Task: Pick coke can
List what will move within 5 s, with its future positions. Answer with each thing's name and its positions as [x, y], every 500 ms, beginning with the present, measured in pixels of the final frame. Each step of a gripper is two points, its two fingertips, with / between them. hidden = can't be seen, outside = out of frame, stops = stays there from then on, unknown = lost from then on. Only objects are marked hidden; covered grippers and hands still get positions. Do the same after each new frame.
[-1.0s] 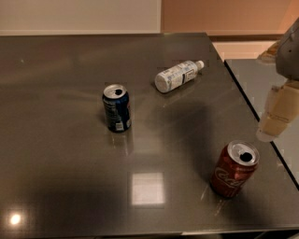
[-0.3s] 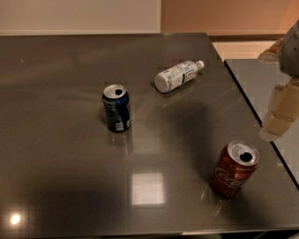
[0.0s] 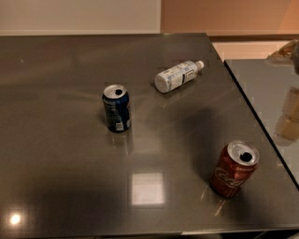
red coke can: [235, 169] [235, 169] [235, 169] [235, 169] [235, 169] [235, 169] [235, 169] [235, 169] [233, 164] [236, 152] [240, 139]
robot gripper: [266, 61]/[278, 142] [267, 69]/[286, 153] [262, 82]/[283, 167] [254, 94]/[278, 178] [247, 105]/[274, 190] [239, 116]/[266, 196] [230, 126]/[252, 193] [222, 135]/[238, 189] [219, 142]/[228, 178] [222, 130]/[232, 165] [225, 117]/[235, 153]

